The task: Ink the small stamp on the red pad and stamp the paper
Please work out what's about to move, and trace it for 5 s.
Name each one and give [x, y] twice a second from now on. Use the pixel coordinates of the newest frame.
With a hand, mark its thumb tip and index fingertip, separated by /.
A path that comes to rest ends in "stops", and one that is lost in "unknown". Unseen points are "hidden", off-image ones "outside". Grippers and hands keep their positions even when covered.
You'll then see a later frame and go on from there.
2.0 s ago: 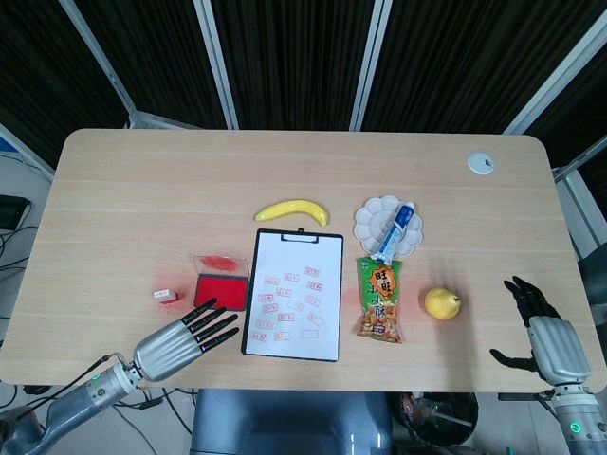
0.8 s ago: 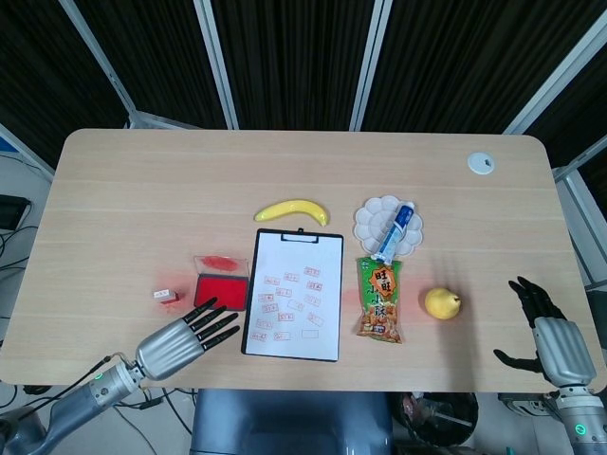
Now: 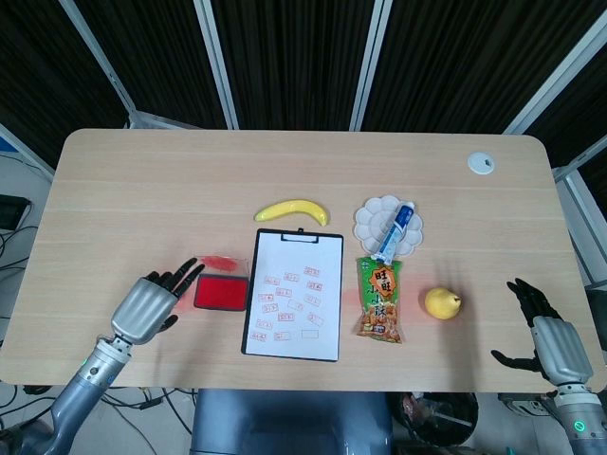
small white and red stamp: hidden [166, 296] [166, 296] [166, 296] [166, 296] [166, 296] [166, 296] [166, 296] [166, 296] [167, 295] [183, 286]
left robot hand: [176, 318]/[203, 265] [156, 299]/[168, 256] [160, 301]/[169, 272] [159, 303]/[168, 279] [160, 303]/[166, 283] [161, 302]/[166, 286] [162, 302]/[167, 287] [163, 300]/[167, 288] [164, 300]/[168, 289] [166, 299]/[170, 287] [181, 291]/[187, 279]

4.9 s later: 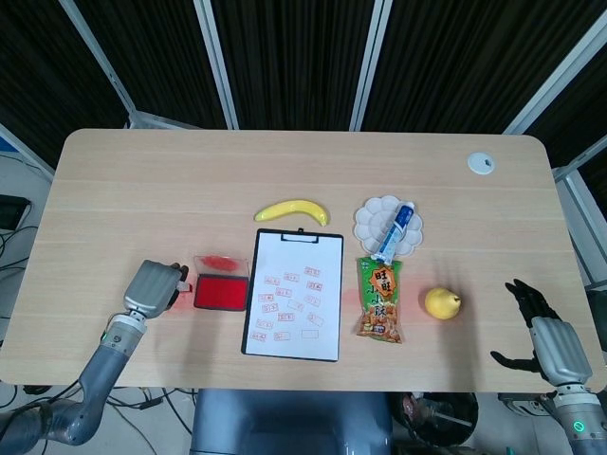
small white and red stamp: [179, 286] [199, 285] [206, 289] [206, 290] [208, 292] [209, 295] [209, 297] [208, 294] [210, 288] [228, 281] hidden
left robot hand: [177, 291]/[183, 280] [196, 290]/[205, 279] [203, 294]/[211, 282] [204, 294]/[212, 282] [205, 296]/[214, 284] [206, 299]/[215, 288] [206, 300]/[214, 289] [205, 298]/[214, 287] [207, 292]/[216, 280] [225, 285]/[234, 274] [241, 284]/[250, 272]

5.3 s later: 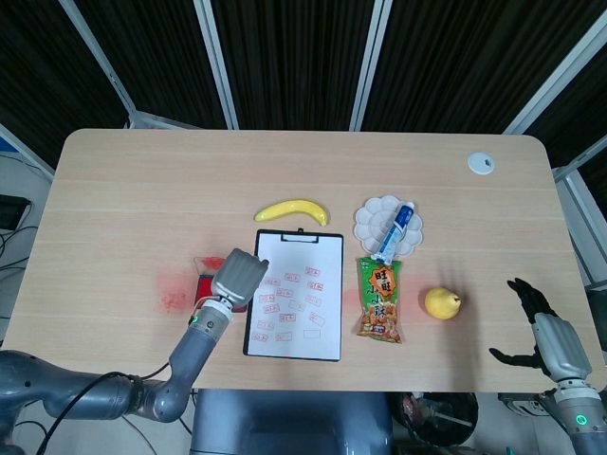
left robot hand: [249, 285]/[258, 273] [254, 286]/[263, 275] [261, 289]/[269, 278] [266, 290]/[273, 278] stops

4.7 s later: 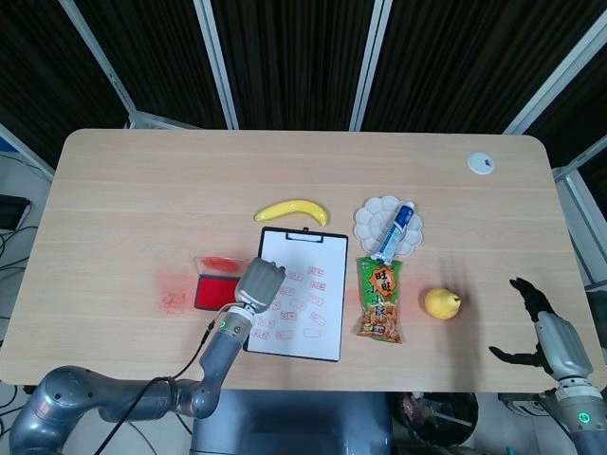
small white and red stamp: hidden hidden hidden hidden hidden hidden hidden [196, 279] [167, 284] [165, 293] [167, 295]
left robot hand: [268, 289]/[276, 278] [268, 289]/[276, 278] [268, 289]/[276, 278] [268, 289]/[276, 278] [268, 289]/[276, 278] [265, 284]/[274, 272] [243, 282]/[252, 269] [194, 283]/[202, 271] [165, 288]/[172, 276] [163, 297]/[171, 284] [166, 299]/[174, 286]

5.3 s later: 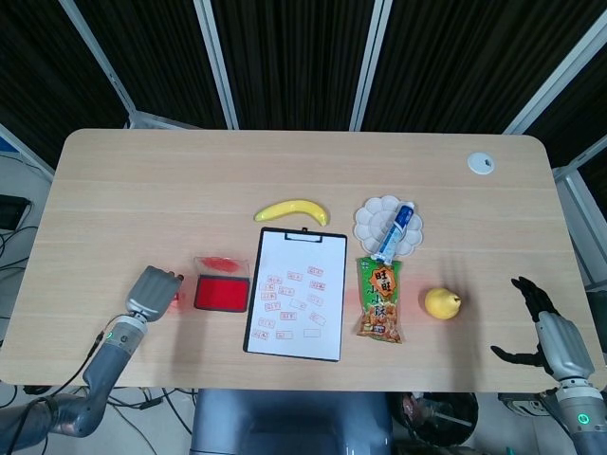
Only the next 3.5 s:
left robot hand: [167, 300]/[175, 286] [166, 300]/[175, 286] [166, 300]/[175, 286] [167, 300]/[177, 283] [171, 302]/[182, 280] [174, 304]/[187, 279] [164, 297]/[183, 249] [119, 303]/[124, 242]

